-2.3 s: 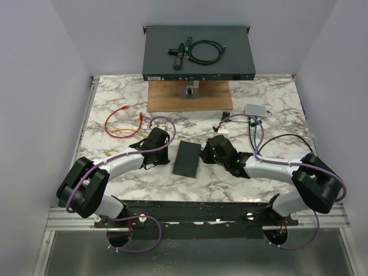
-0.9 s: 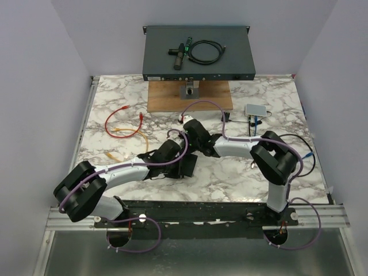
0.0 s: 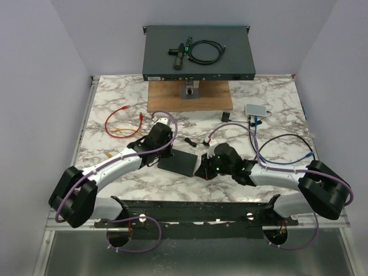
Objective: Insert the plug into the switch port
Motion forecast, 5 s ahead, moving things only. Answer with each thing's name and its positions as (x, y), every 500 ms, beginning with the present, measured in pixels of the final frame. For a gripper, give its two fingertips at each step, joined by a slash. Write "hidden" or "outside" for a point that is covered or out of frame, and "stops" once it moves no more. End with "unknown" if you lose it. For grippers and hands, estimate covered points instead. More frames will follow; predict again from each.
flat black network switch: (178, 162) (178, 162) (178, 162) (178, 162) (190, 161) (194, 160) (183, 158) (175, 158) (175, 159) stops
black power adapter: (210, 144) (212, 144) (212, 144) (212, 144) (212, 144) (213, 142) (174, 138) (151, 136) hidden hidden hidden
robot's left gripper: (171, 150)/(171, 150) (174, 138)/(174, 138) (168, 138)/(168, 138) (168, 143)/(168, 143) (173, 151)/(173, 151) (177, 156)/(177, 156) (170, 166)/(170, 166) (183, 181)/(183, 181) (178, 175)/(179, 175) (167, 166)/(167, 166) (165, 173)/(165, 173)
robot's right gripper: (195, 174)/(195, 174) (185, 187)/(185, 187) (184, 186)/(184, 186) (184, 182)/(184, 182) (189, 173)/(189, 173) (193, 173)/(193, 173) (192, 168)/(192, 168) (196, 160)/(196, 160) (190, 157)/(190, 157) (192, 156)/(192, 156) (193, 151)/(193, 151)

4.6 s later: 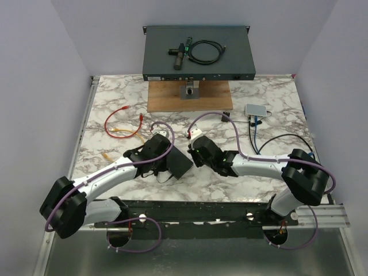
flat black network switch: (174, 161) (175, 161) (177, 160) (184, 160) (191, 158) (196, 157) stops
robot's left gripper: (167, 166)/(167, 166) (165, 174)/(165, 174) (170, 170)/(170, 170) (173, 168)/(173, 168) (178, 166)/(178, 166) (187, 159)/(187, 159) (180, 148)/(186, 149) (146, 138)/(166, 135) (116, 122)/(138, 120) (116, 125)/(133, 126) (117, 132)/(130, 131)
robot's right gripper: (193, 155)/(193, 155) (192, 151)/(192, 151) (189, 154)/(189, 154) (196, 161)/(196, 161) (201, 165)/(201, 165) (206, 168)/(206, 168) (207, 156)/(220, 152) (204, 151)/(222, 146) (196, 154)/(213, 148) (192, 156)/(208, 150) (191, 159)/(206, 152)

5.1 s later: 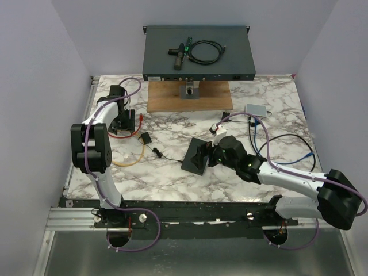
robot's left gripper: (117, 133)/(130, 133) (122, 137)/(133, 136) (129, 137)/(135, 137) (130, 137)/(135, 136) (130, 130)/(136, 130) (128, 123)/(136, 123) (133, 129)/(141, 130) (135, 127)/(139, 128) (135, 128)/(139, 129) (135, 132)/(137, 132) (135, 132)/(135, 132)

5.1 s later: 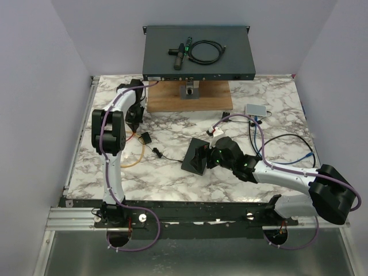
red ethernet cable: (123, 124) (112, 121) (120, 126) (153, 137) (179, 145) (185, 145) (176, 139) (170, 140) (170, 141) stops
robot's left gripper: (134, 131)/(134, 131) (118, 120)/(118, 120) (126, 121)/(126, 121) (160, 144)/(160, 144) (182, 164)/(182, 164) (187, 160)/(187, 160) (182, 145)/(183, 145) (179, 139)/(179, 139) (178, 140)/(179, 140) stops
robot's right gripper: (190, 162)/(205, 155) (192, 158)/(207, 151) (203, 145)/(220, 140) (202, 141)/(217, 131) (195, 143)/(205, 129) (188, 148)/(195, 135) (190, 136)/(201, 125) (177, 129)/(190, 121) (172, 125)/(184, 117) (164, 127)/(174, 121) (165, 126)/(166, 125)

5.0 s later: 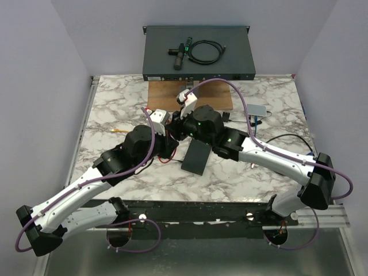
red ethernet cable: (169, 143) (166, 145) (186, 148) (193, 170) (194, 192) (193, 198) (192, 196) (192, 196) (191, 195) (193, 192) (197, 180)
robot's left gripper: (178, 142)/(178, 142) (168, 140)/(183, 147) (155, 135)/(173, 151) (161, 150)/(169, 176) (172, 171)/(171, 192) (175, 170)/(175, 184) (178, 164)/(180, 175) (179, 167)/(180, 171) (180, 170)/(180, 170) (184, 165)/(184, 165) (180, 143)/(180, 143)
robot's right gripper: (165, 126)/(166, 125) (167, 126)/(167, 126) (190, 125)/(190, 125) (193, 157)/(193, 157) (186, 174)/(186, 174) (185, 178)/(185, 178) (185, 178)/(185, 178) (184, 177)/(184, 177) (183, 176)/(183, 176) (189, 175)/(190, 155) (193, 155)/(200, 136)

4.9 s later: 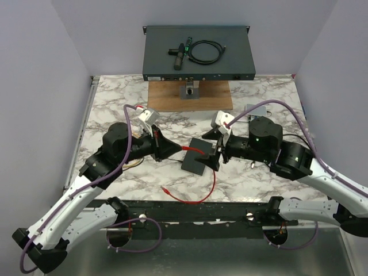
red ethernet cable: (197, 179) (197, 184) (194, 187) (194, 188) (194, 187) (196, 186) (198, 186) (213, 193) (213, 209) (201, 203) (201, 197)
robot's left gripper: (182, 148)/(182, 148) (179, 148)/(179, 148) (178, 153)/(178, 153) (177, 152)/(177, 152) (177, 152)/(177, 152) (177, 153)/(177, 153) (176, 151)/(177, 151) (172, 146)/(176, 146) (173, 146)/(177, 146) (172, 150)/(176, 149) (171, 149)/(176, 148)
robot's right gripper: (194, 157)/(201, 138) (192, 163)/(196, 145) (183, 161)/(185, 148) (181, 160)/(181, 153) (181, 160)/(181, 155) (181, 157)/(181, 155) (183, 156)/(183, 155) (202, 159)/(202, 158) (205, 177)/(206, 176) (206, 184)/(207, 183) (210, 183)/(211, 182)

